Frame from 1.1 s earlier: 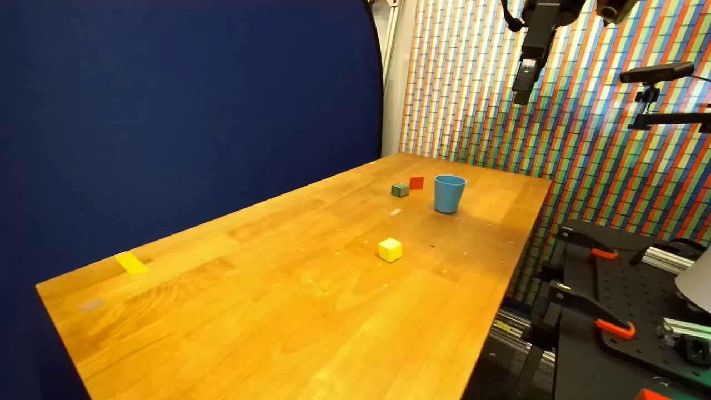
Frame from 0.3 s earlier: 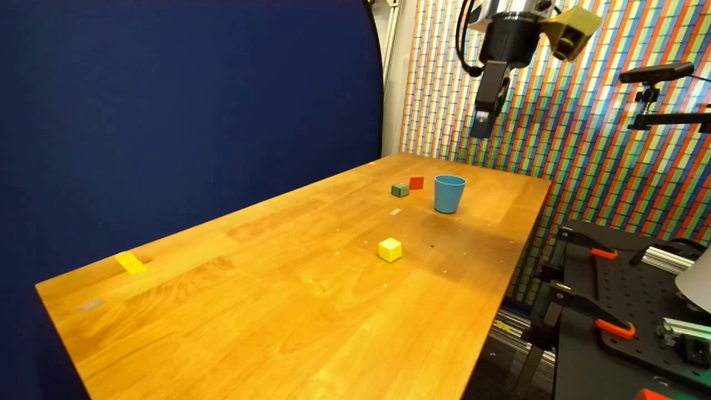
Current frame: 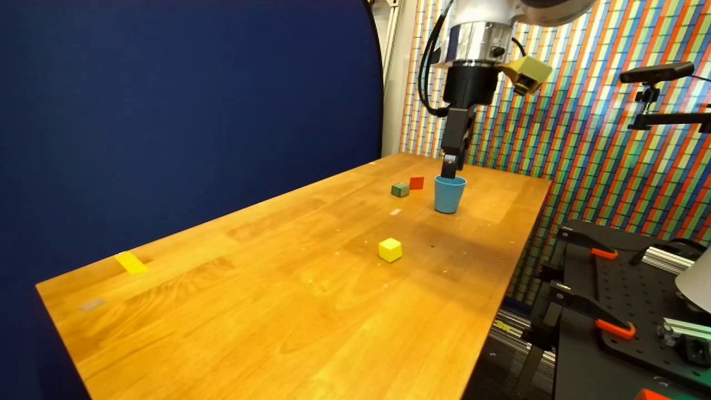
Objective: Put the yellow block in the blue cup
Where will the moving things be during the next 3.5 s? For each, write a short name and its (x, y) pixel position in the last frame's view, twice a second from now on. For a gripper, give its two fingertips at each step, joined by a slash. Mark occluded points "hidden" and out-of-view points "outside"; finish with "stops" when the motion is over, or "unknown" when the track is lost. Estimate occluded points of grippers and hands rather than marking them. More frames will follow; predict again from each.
yellow block: (390, 250) (390, 250) (391, 249) (395, 244) (407, 222) (416, 172) (429, 150) (448, 157)
gripper: (456, 169)/(449, 177) (412, 213)/(401, 227) (398, 237)/(385, 253) (392, 247)/(385, 255) (406, 224)/(397, 229) (416, 173)/(406, 175) (430, 151)/(418, 152) (450, 156)/(438, 158)

